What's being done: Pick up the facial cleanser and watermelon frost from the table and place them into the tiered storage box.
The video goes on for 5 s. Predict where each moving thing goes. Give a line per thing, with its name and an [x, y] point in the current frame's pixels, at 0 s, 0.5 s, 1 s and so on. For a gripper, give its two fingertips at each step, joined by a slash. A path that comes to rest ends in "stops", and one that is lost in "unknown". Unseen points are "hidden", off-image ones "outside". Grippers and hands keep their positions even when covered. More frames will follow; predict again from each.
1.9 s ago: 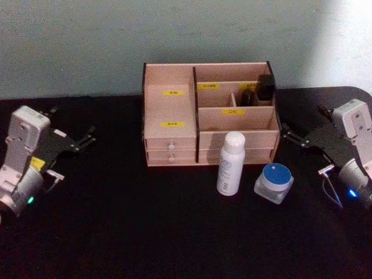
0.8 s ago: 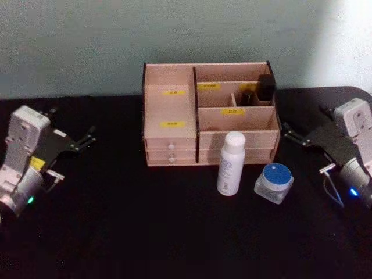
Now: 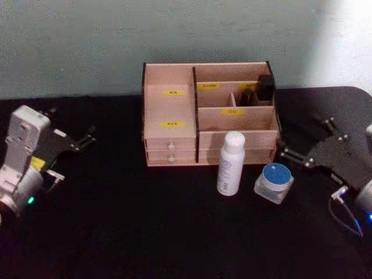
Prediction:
white spray bottle: [231, 164] [231, 164] [231, 164] [231, 164] [231, 164] [231, 164] [231, 164] [231, 163] [234, 158] [240, 122] [242, 81]
robot's right gripper: [280, 140]/[314, 116] [253, 170]/[282, 143] [234, 178]/[259, 152] [226, 172]/[250, 148] [221, 169]/[246, 146] [219, 169]/[243, 148] [221, 168]/[242, 148] [224, 164]/[238, 151] [226, 160]/[240, 147] [233, 120]/[249, 106] [235, 79]/[252, 66]

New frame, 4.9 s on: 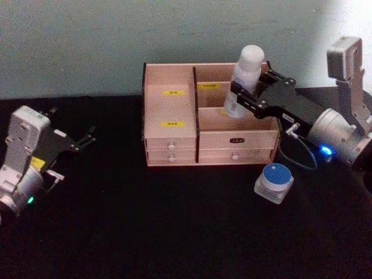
white spray bottle: [244, 82] [238, 79] [232, 75] [226, 72] [223, 78] [221, 85] [221, 86] [222, 90] stops
robot's right gripper: [236, 83]/[253, 70] [230, 68]/[247, 57] [222, 70]/[239, 59] [218, 72]/[233, 62] [214, 80]/[230, 71] [213, 87]/[228, 77] [213, 87]/[228, 77] [210, 89]/[233, 75] [212, 84]/[238, 68] [231, 88]/[259, 70] [261, 128]/[289, 108]

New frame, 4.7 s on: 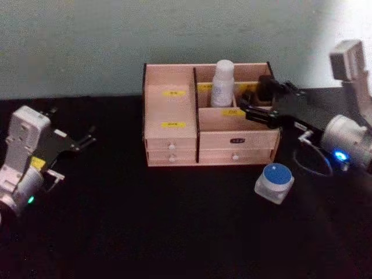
robot's right gripper: [242, 101]/[271, 81] [270, 147]/[299, 126] [276, 172]/[304, 153] [272, 181]/[299, 162] [269, 186]/[296, 167] [267, 186]/[293, 168] [265, 186]/[291, 168] [265, 186]/[291, 168] [268, 183]/[288, 169] stops

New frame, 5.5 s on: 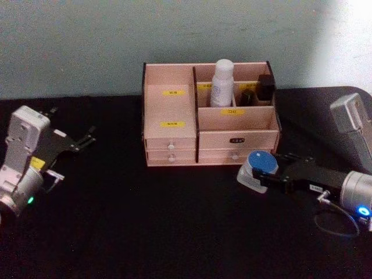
clear jar with blue lid: [257, 171] [230, 147] [204, 124] [189, 110] [182, 108] [177, 109] [175, 109] [173, 109] stops
robot's right gripper: [257, 171]/[274, 157] [229, 146]/[245, 132] [202, 124]/[218, 109] [186, 107]/[202, 93] [178, 106]/[194, 93] [173, 108]/[189, 95] [172, 106]/[187, 93] [170, 105]/[186, 93] [168, 106]/[184, 94] [168, 106]/[184, 95] [166, 109]/[188, 93]

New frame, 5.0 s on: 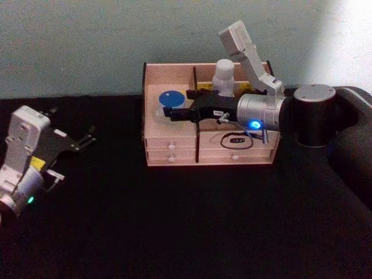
robot's right gripper: [166, 109]/[188, 93] [169, 101]/[192, 83] [197, 113]/[222, 95] [279, 108]/[313, 94] [320, 116]/[359, 108] [317, 128]/[354, 121] stops

